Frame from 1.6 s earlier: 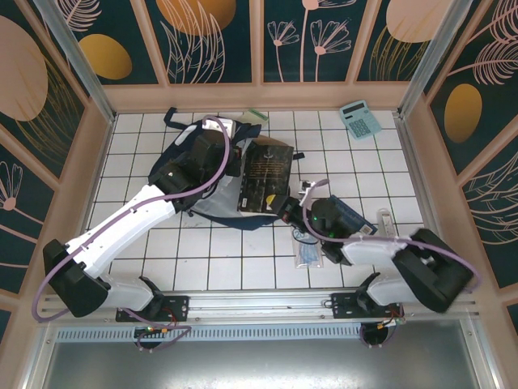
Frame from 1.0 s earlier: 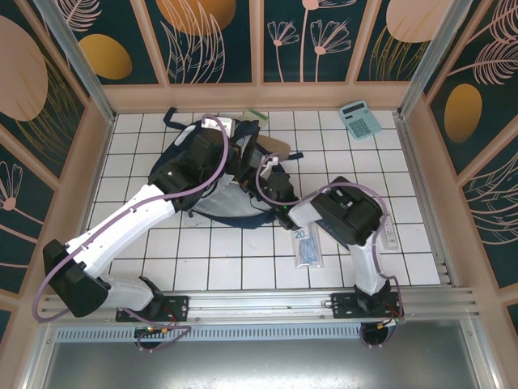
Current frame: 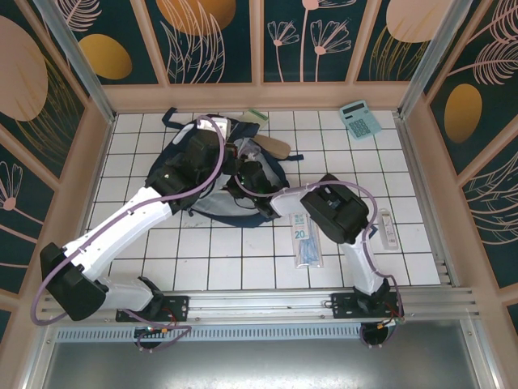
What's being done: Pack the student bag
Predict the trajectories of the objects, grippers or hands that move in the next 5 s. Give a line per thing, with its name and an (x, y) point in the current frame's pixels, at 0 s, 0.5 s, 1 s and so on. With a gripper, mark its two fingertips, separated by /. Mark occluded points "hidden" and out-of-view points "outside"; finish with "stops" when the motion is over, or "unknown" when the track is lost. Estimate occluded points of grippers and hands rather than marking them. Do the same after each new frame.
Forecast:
black book: hidden hidden (224, 172) (217, 171) (212, 171) hidden hidden hidden hidden hidden hidden
blue book: (344, 224) (344, 224) (344, 224) (344, 224) (344, 224) (344, 224) (344, 224) (335, 218) (326, 212) (316, 205) (314, 205)
left gripper: (235, 154)/(233, 159) (233, 155)/(232, 160) (232, 156)/(231, 161) (232, 156)/(230, 161) (231, 156)/(230, 161) (227, 169)/(225, 173) (242, 169)/(236, 189) (259, 177)/(253, 196) (276, 186)/(271, 204) (293, 194)/(288, 211) (294, 201)/(288, 218)
right gripper: (223, 185)/(224, 189) (225, 188)/(227, 192) (226, 190)/(231, 195) (224, 188)/(223, 195) (222, 187)/(218, 195) (241, 178)/(237, 193) (312, 186)/(305, 201) (309, 194)/(303, 209) (307, 202)/(300, 216) (305, 210)/(298, 224) (317, 198)/(311, 212)

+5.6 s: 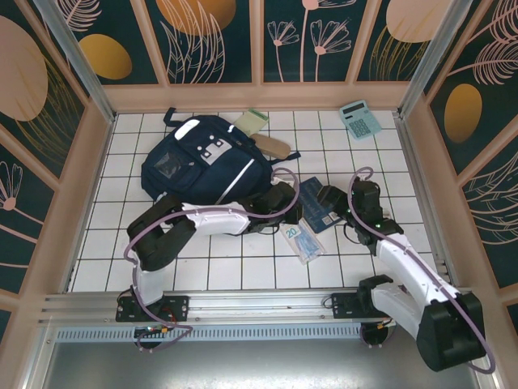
blue book: (315, 205) (317, 204) (320, 200) (321, 198) (321, 197) (321, 196) (318, 196) (319, 195) (316, 192) (313, 188) (314, 187)
left gripper: (302, 207)/(296, 223) (304, 208)/(300, 224) (308, 204)/(305, 219) (304, 200)/(302, 215) (304, 197)/(303, 211) (308, 191)/(307, 206) (306, 189)/(305, 203) (303, 190)/(302, 205) (302, 189)/(300, 204) stops
right gripper: (323, 187)/(317, 202) (324, 188)/(318, 202) (324, 190)/(318, 203) (326, 183)/(320, 195) (329, 180)/(322, 193) (327, 185)/(322, 198) (326, 188)/(319, 201) (325, 188)/(319, 201) (321, 185)/(315, 198) (315, 184)/(310, 196) (312, 186)/(309, 196)

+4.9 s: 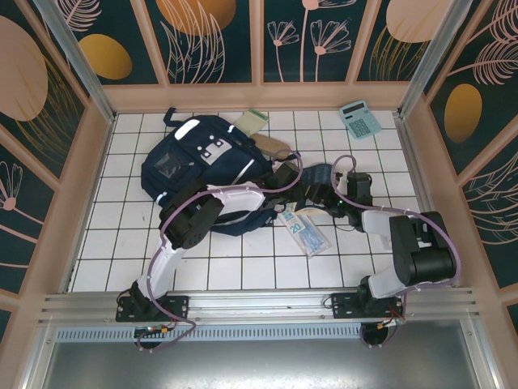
navy backpack: (210, 174) (210, 174) (210, 174) (210, 174) (210, 174) (210, 174) (212, 173) (217, 170) stops
blue book: (314, 188) (316, 184) (323, 173) (325, 176) (324, 177) (324, 177) (306, 183) (273, 187) (251, 171) hidden hidden
left gripper: (303, 187)/(300, 201) (303, 186)/(301, 201) (294, 172)/(288, 189) (267, 202)/(259, 216) (262, 209)/(254, 222) (261, 214)/(256, 224) (257, 204)/(254, 209) (257, 175)/(254, 180) (254, 170)/(251, 174) (248, 167)/(246, 171) (246, 164)/(243, 169)
right gripper: (310, 186)/(307, 197) (319, 189)/(319, 194) (325, 183)/(325, 187) (325, 186)/(325, 190) (325, 187)/(325, 191) (325, 187)/(325, 191) (309, 192)/(309, 196) (276, 197)/(276, 201) (250, 183)/(250, 187) (234, 181)/(234, 185) (231, 176)/(229, 187)

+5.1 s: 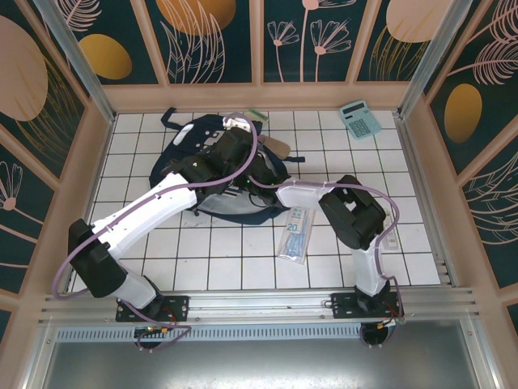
teal calculator: (359, 120) (359, 120) (359, 120) (359, 120) (359, 120) (359, 120) (359, 120) (359, 120) (359, 120) (350, 119) (337, 121)
left gripper: (245, 164)/(243, 169) (243, 162)/(241, 167) (244, 168)/(242, 173) (239, 175)/(237, 180) (232, 174)/(230, 179) (235, 175)/(233, 180) (238, 176)/(236, 181) (241, 177)/(239, 181) (244, 175)/(242, 180) (241, 177)/(239, 182) (237, 180)/(235, 185)
right gripper: (231, 175)/(228, 187) (227, 172)/(224, 185) (232, 174)/(229, 188) (249, 172)/(246, 187) (285, 157)/(281, 172) (335, 137)/(330, 150) (365, 120)/(359, 132) (383, 104)/(377, 114) (380, 99)/(374, 110) (354, 105)/(349, 115) (330, 118)/(324, 129)

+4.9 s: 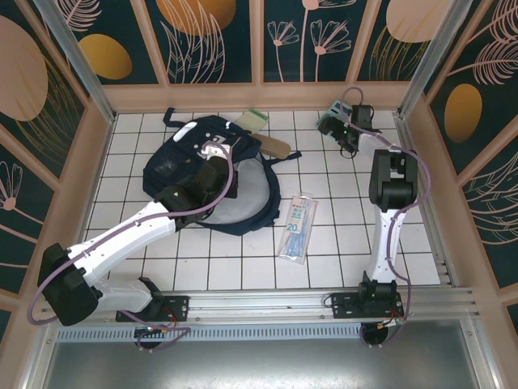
right gripper: (325, 118)/(318, 130) (352, 114)/(346, 125) (352, 103)/(345, 114) (349, 101)/(343, 111) (347, 111)/(341, 121) (348, 114)/(342, 124) (349, 113)/(344, 123) (351, 113)/(345, 123) (353, 108)/(348, 118) (352, 112)/(347, 121) (348, 116)/(346, 121)

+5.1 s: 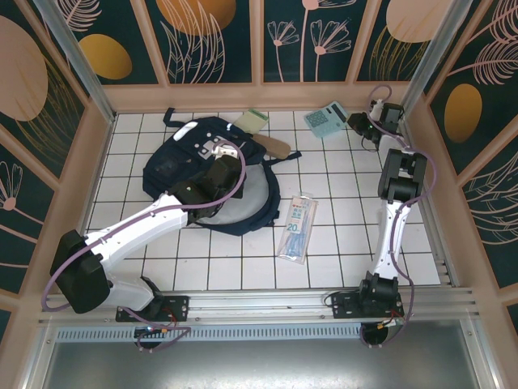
teal calculator: (327, 120) (326, 125) (313, 136) (282, 159) (250, 190) (243, 189) (240, 192) stops
left gripper: (243, 180)/(241, 185) (242, 181)/(240, 185) (241, 179)/(239, 183) (242, 171)/(240, 176) (241, 170)/(240, 175) (237, 171)/(236, 176) (227, 177)/(226, 182) stops
right gripper: (347, 117)/(346, 121) (346, 123)/(346, 127) (336, 133)/(336, 137) (307, 155)/(307, 159) (274, 181)/(274, 185) (263, 171)/(260, 183) (269, 164)/(265, 179) (291, 194)/(286, 208) (307, 219)/(301, 231) (298, 221)/(292, 232) (291, 218)/(287, 229)

